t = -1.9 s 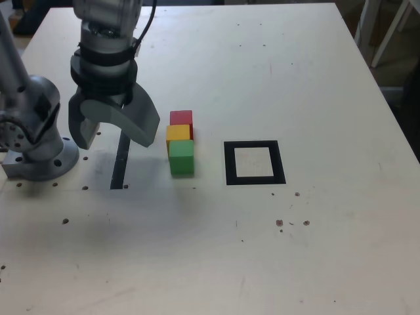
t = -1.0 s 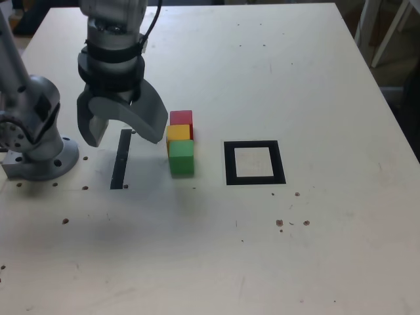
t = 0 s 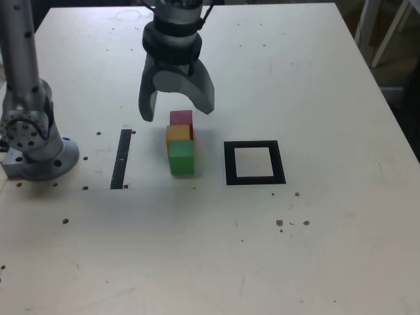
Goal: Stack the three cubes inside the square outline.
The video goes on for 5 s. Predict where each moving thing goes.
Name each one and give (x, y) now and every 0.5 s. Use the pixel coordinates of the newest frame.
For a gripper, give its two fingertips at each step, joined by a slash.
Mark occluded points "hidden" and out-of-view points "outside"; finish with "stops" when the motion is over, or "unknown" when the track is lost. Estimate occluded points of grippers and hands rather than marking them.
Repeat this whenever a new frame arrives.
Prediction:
red cube: (182, 127) (182, 127) (182, 127) (182, 125) (186, 119) (215, 107) (239, 126) (244, 136) (250, 146) (251, 149) (251, 150)
gripper: (207, 125)/(154, 113) (206, 131)/(163, 121) (183, 129)/(168, 125) (181, 129)/(167, 126) (190, 121)/(176, 118) (222, 110)/(207, 107) (243, 129)/(228, 125) (250, 141)/(234, 136) (254, 149)/(238, 144) (288, 156)/(237, 140) (278, 133)/(224, 119)

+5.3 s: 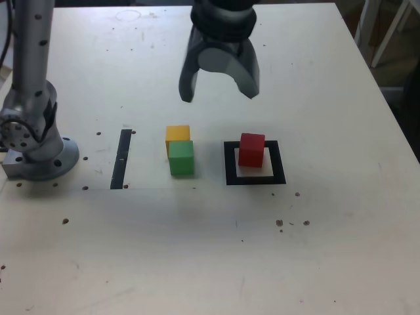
yellow cube: (178, 142) (178, 142) (178, 142) (178, 142) (176, 142) (171, 142) (184, 122) (218, 111) (238, 116) (249, 123) (250, 127)
gripper: (245, 106)/(189, 91) (209, 126)/(155, 112) (207, 144)/(158, 131) (198, 151)/(154, 140) (176, 150)/(155, 144) (172, 147)/(157, 142) (185, 127)/(170, 123) (224, 114)/(208, 110) (249, 122)/(232, 117) (253, 129)/(237, 124) (268, 137)/(237, 127)

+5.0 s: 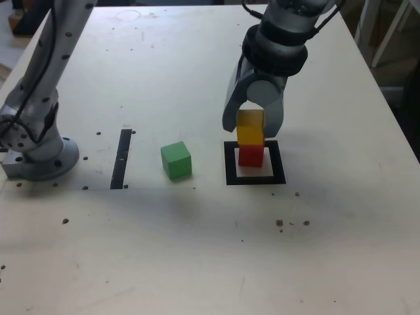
green cube: (177, 160) (177, 160) (177, 160) (177, 160) (177, 160) (177, 160) (176, 161) (172, 160) (171, 157) (180, 128) (202, 109)
gripper: (268, 137)/(237, 127) (289, 141)/(235, 123) (274, 110)/(217, 96) (214, 120)/(154, 111) (201, 146)/(144, 140) (195, 166)/(145, 157) (185, 169)/(149, 162) (170, 165)/(154, 162) (171, 164)/(156, 161) (177, 134)/(162, 131) (217, 102)/(201, 98)

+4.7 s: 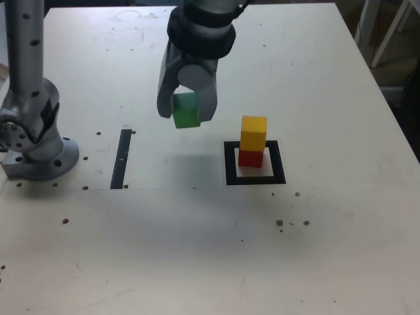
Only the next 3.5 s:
green cube: (186, 110) (212, 108) (239, 105) (255, 105) (257, 114) stops
gripper: (191, 115)/(175, 111) (235, 102)/(219, 98) (256, 108)/(240, 104) (275, 114)/(243, 106) (298, 122)/(238, 105) (280, 89)/(218, 77) (212, 85)/(150, 76) (160, 132)/(102, 122)

